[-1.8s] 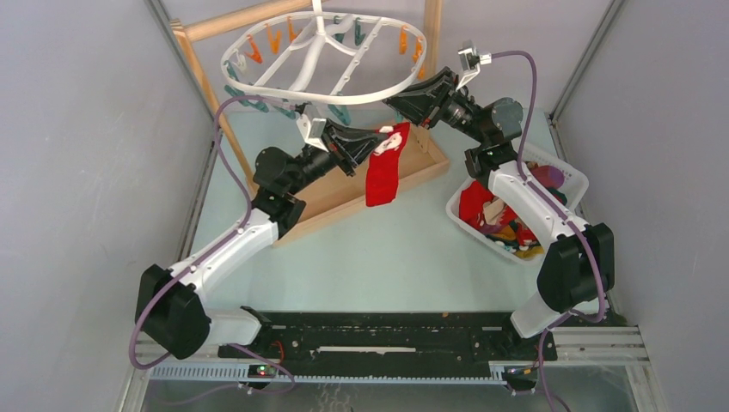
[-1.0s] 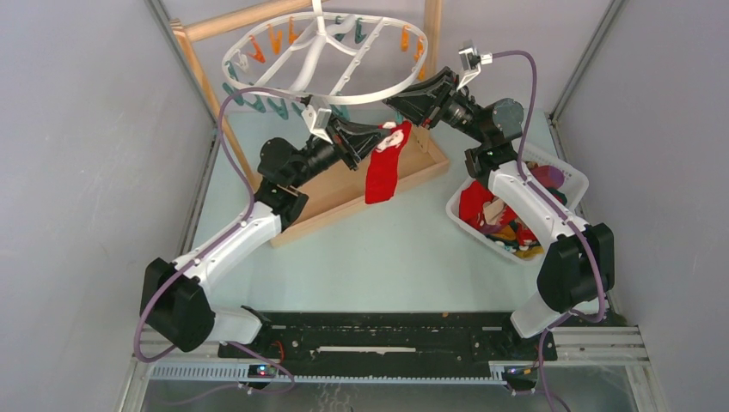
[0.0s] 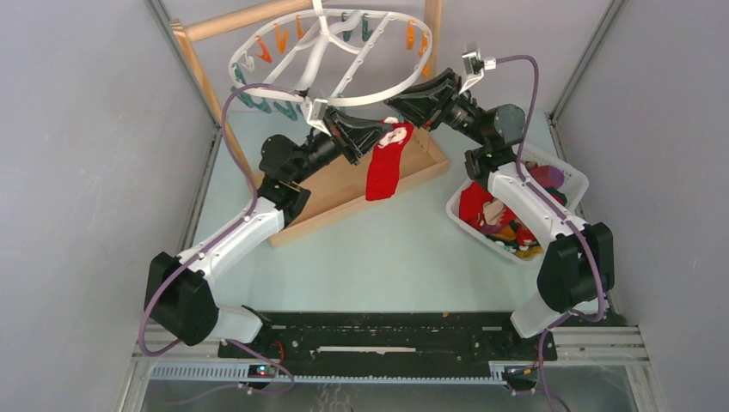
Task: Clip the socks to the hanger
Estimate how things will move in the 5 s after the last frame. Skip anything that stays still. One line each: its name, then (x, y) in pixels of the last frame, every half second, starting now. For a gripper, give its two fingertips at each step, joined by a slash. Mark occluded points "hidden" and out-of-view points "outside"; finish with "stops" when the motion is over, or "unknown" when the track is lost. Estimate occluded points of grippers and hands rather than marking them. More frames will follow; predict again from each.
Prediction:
red sock with white trim: (386, 160) (389, 159) (398, 154) (416, 146) (389, 138) (389, 140) (394, 144) (397, 144) (403, 141) (404, 138) (407, 135)
robot's left gripper: (391, 123)/(391, 123) (390, 118)/(390, 118) (390, 117)/(390, 117) (381, 112)/(387, 117) (374, 116)/(382, 122) (344, 128)/(362, 143) (312, 161)/(337, 174) (311, 192)/(328, 195) (320, 202)/(332, 195) stops
robot's right gripper: (386, 98)/(388, 93) (387, 98)/(388, 93) (389, 105)/(392, 91) (405, 114)/(408, 95) (416, 122)/(422, 99) (432, 138)/(445, 115) (491, 186)/(515, 167) (490, 210)/(512, 190) (477, 199)/(495, 188) (475, 191)/(481, 188) (516, 175)/(516, 175)

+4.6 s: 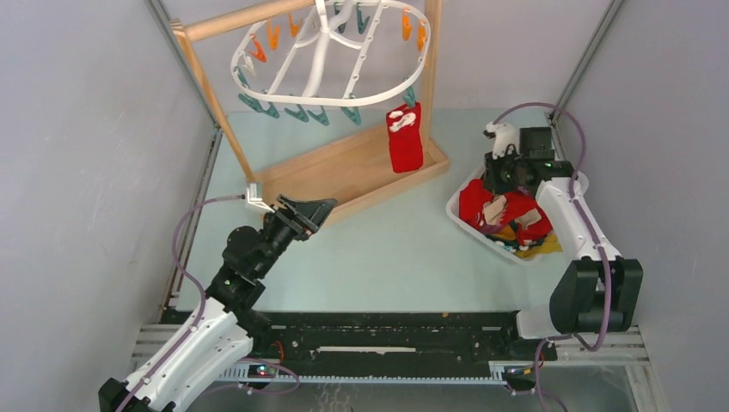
red sock with white animal face: (481, 203) (496, 196) (511, 189) (502, 193) (498, 196) (497, 197) stops
red and beige sock: (509, 209) (515, 212) (521, 214) (522, 214) (522, 214) (522, 214) (522, 214) (523, 214) (525, 213) (530, 202) (526, 198)
robot's right gripper: (485, 186)/(485, 186) (529, 170)/(529, 170) (560, 155)/(560, 155) (514, 168)/(514, 168) (537, 160)/(553, 158) (511, 207)/(526, 212) (515, 199)/(527, 207) (516, 202)/(527, 208) (523, 202)/(523, 202) (551, 177)/(551, 177) (530, 181)/(530, 181)

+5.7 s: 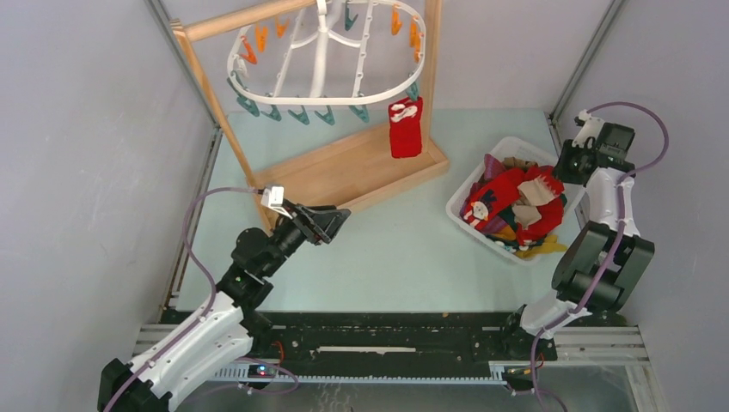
red sock with white trim: (543, 219) (540, 222) (536, 225) (534, 227) (532, 226) (531, 226) (525, 224) (521, 222) (521, 222) (521, 222) (528, 218)
robot's left gripper: (336, 206)/(348, 209) (326, 199)/(340, 206) (324, 197)/(340, 206) (325, 200)/(338, 206) (324, 201)/(336, 207) (324, 202)/(335, 209) (330, 203)/(342, 210) (337, 206)/(350, 213) stops
robot's right gripper: (552, 173)/(556, 173) (558, 181)/(579, 181) (516, 230)/(531, 232) (524, 231)/(528, 232) (554, 195)/(554, 195) (537, 179)/(537, 179) (529, 232)/(532, 232) (532, 226)/(551, 222) (517, 217)/(533, 208) (522, 208)/(528, 206) (537, 191)/(537, 191)

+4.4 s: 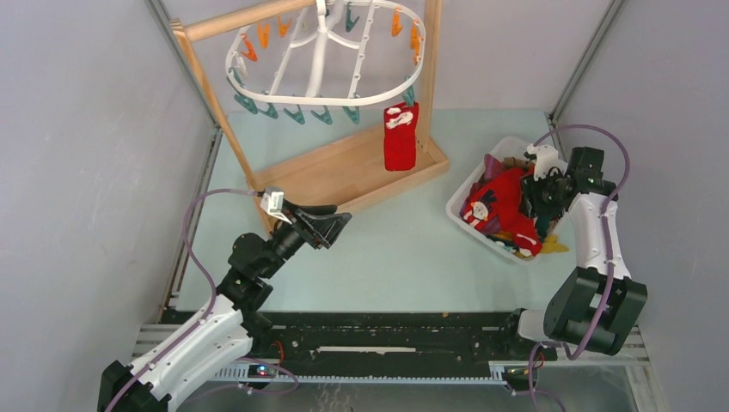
red sock with white trim: (521, 222) (527, 219) (532, 217) (531, 218) (527, 226) (502, 231) (477, 236) (455, 243) (461, 259) (446, 255) (430, 249)
robot's left gripper: (337, 206)/(350, 213) (338, 207)/(350, 214) (344, 205)/(356, 213) (343, 205)/(355, 213) (353, 207)/(365, 215) (352, 205)/(364, 214) (383, 218)/(394, 236) (422, 218)/(434, 250) (442, 231)/(447, 256) (438, 245)/(438, 245) (426, 231)/(426, 231)
robot's right gripper: (519, 209)/(531, 205) (534, 193)/(534, 193) (536, 180)/(547, 178) (521, 207)/(544, 201) (519, 231)/(543, 226) (539, 215)/(539, 215) (516, 202)/(516, 202) (457, 240)/(457, 240) (450, 249)/(450, 249) (449, 260)/(452, 245) (450, 266)/(454, 243)

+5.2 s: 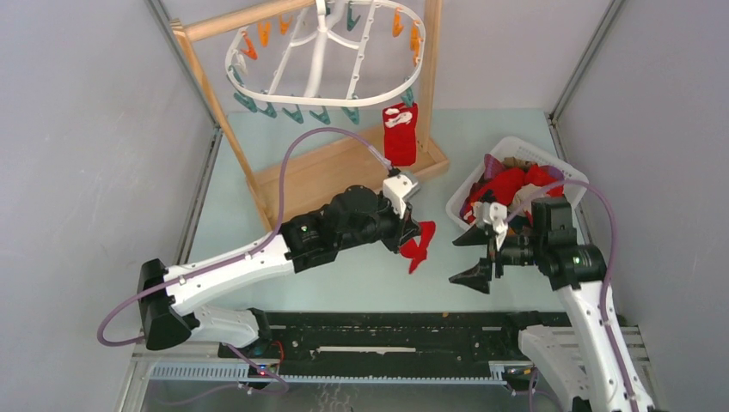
red sock with white trim: (418, 244) (414, 228) (416, 221) (416, 218) (413, 218) (414, 224) (434, 230) (433, 239) (419, 247) (388, 241) (370, 235)
robot's left gripper: (422, 228)/(422, 228) (415, 212)/(415, 212) (418, 205)/(418, 205) (417, 205)/(417, 205) (414, 206)/(414, 206) (389, 229)/(398, 233) (373, 238)/(390, 258) (403, 230)/(412, 239) (422, 240)/(424, 242) (377, 240)/(377, 240) (370, 228)/(370, 228)
robot's right gripper: (449, 277)/(453, 244) (423, 269)/(431, 236) (407, 247)/(421, 223) (414, 235)/(422, 221) (421, 228)/(422, 226) (432, 231)/(432, 231) (447, 215)/(447, 215) (437, 225)/(437, 225) (432, 230)/(432, 230) (435, 252)/(437, 218) (412, 259)/(415, 221)

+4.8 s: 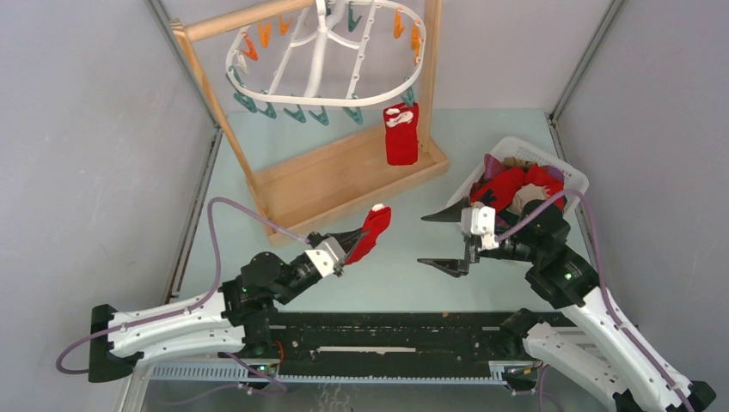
red sock with white trim: (368, 234) (374, 236) (379, 237) (385, 239) (384, 241) (383, 244) (382, 246) (379, 249) (374, 243) stops
robot's left gripper: (369, 228)/(369, 228) (375, 228)/(375, 228) (377, 230)/(377, 230) (367, 227)/(380, 248) (378, 234)/(388, 252) (378, 234)/(387, 249) (377, 232)/(385, 244) (381, 235)/(381, 235) (371, 228)/(371, 228) stops
robot's right gripper: (417, 257)/(421, 219) (394, 235)/(400, 208) (388, 224)/(389, 217) (389, 220)/(389, 220) (388, 223)/(388, 223) (386, 230)/(386, 230) (385, 231)/(385, 231) (386, 236)/(386, 233) (387, 244)/(388, 220) (382, 225)/(382, 223) (381, 229)/(382, 218)

